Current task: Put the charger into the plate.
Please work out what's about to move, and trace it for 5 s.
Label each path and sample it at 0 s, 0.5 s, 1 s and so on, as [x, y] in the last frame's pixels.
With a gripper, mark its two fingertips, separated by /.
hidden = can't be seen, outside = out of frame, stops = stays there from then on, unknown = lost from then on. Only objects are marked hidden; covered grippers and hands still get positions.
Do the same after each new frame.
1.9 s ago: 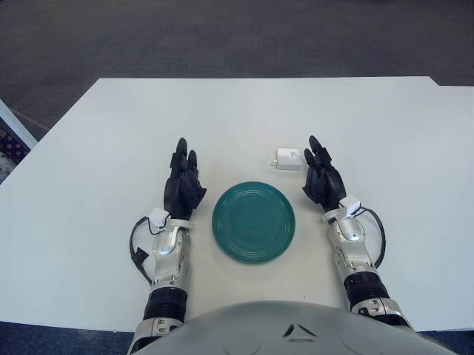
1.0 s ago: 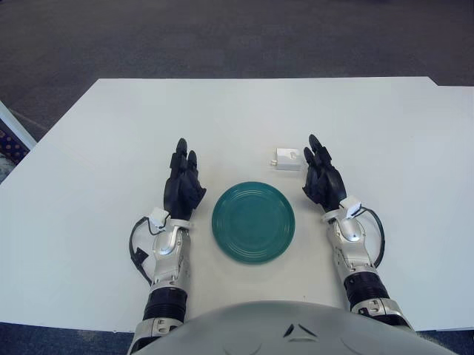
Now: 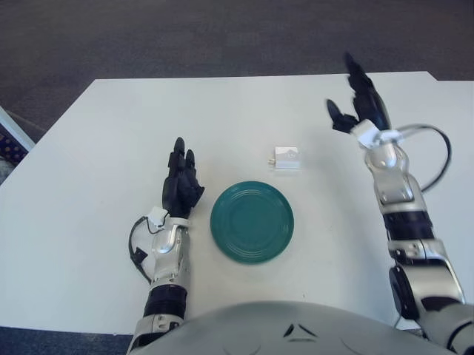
white charger: [286, 158] [289, 158] [287, 158] [287, 156] [287, 154] [287, 153] [288, 154] [291, 153] [294, 152] [296, 152] [295, 144]
right gripper: [329, 101]/[347, 54] [258, 136]/[252, 89] [265, 154]/[258, 115] [269, 158]/[264, 124] [273, 163]/[271, 134] [273, 162]/[272, 135] [274, 163]/[273, 136] [276, 165]/[276, 139] [279, 165]/[280, 141] [281, 165]/[283, 140] [281, 157]/[280, 131]

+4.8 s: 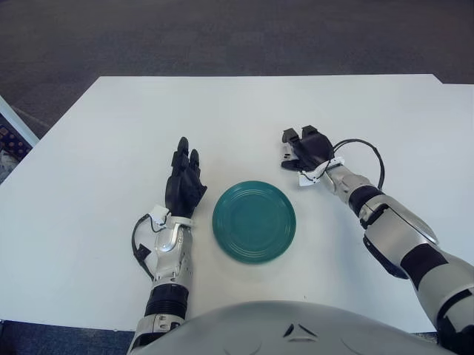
white charger: [297, 152] [291, 131] [281, 118] [258, 154] [247, 192] [252, 215] [254, 217] [252, 210] [253, 209] [255, 204] [257, 201]
teal plate: [253, 222] [253, 222] [253, 222] [253, 222] [253, 222] [253, 221] [253, 219] [253, 215] stops
right gripper: [282, 164]/[284, 140] [278, 147]/[275, 118] [270, 139]/[261, 104] [255, 179]/[233, 142] [251, 219]/[221, 184] [258, 240]/[227, 208] [261, 241]/[230, 210] [258, 234]/[229, 203] [259, 234]/[230, 205] [261, 235]/[228, 207] [261, 240]/[221, 205]

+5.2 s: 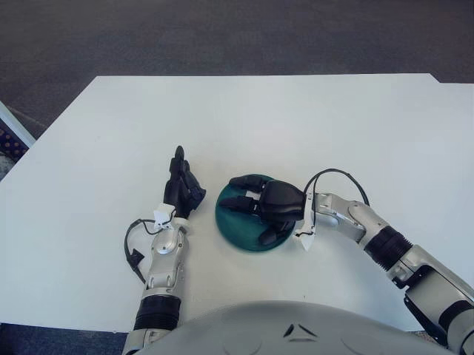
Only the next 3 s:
left gripper: [204, 191]/[180, 146] [204, 191]/[179, 146] [198, 189]/[175, 144] [203, 185]/[179, 139] [205, 184]/[181, 137] stops
right gripper: [261, 241]/[220, 203] [260, 241]/[219, 203] [265, 191]/[228, 145] [284, 141]/[266, 76] [294, 144]/[282, 82] [301, 161]/[294, 108] [309, 178]/[305, 133]

